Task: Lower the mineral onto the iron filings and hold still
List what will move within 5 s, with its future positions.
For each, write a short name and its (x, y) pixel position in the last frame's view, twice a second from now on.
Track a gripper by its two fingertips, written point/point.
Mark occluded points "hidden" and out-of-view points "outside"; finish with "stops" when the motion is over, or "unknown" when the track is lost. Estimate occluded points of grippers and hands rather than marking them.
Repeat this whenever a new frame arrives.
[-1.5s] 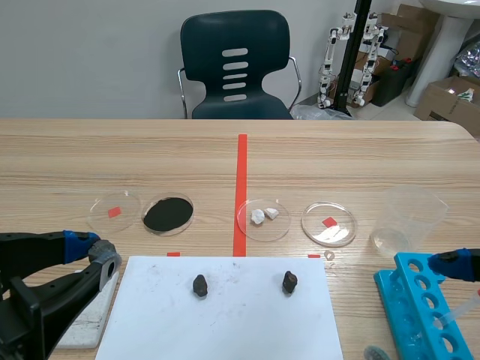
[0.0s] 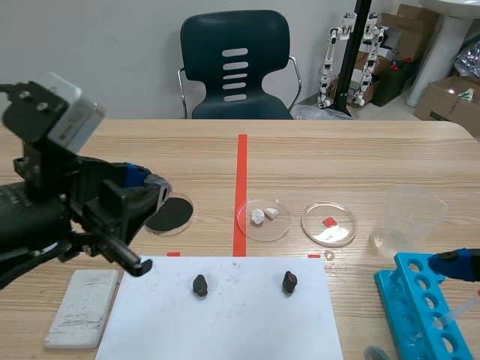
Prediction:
dark mineral sample: (155, 184) hidden hidden (157, 204) (166, 210) (165, 211) (163, 201) hidden hidden (103, 239) (106, 244)
robot's left gripper: (148, 178)/(159, 184) (159, 180)/(170, 180) (152, 191)/(162, 190) (152, 199)/(161, 198) (160, 208)/(170, 208) (159, 210)/(169, 210) (158, 192)/(168, 191) (140, 159)/(150, 159) (99, 177)/(112, 178) (98, 240)/(111, 245) (103, 249)/(117, 257)

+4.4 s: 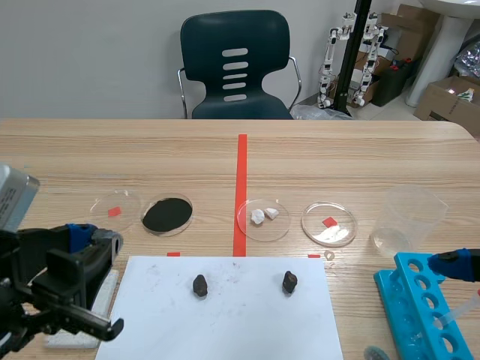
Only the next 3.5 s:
dark mineral sample: (103, 238) (106, 243) (108, 248) (111, 254) stops
robot's left gripper: (95, 232)/(109, 236) (104, 252)/(117, 260) stops

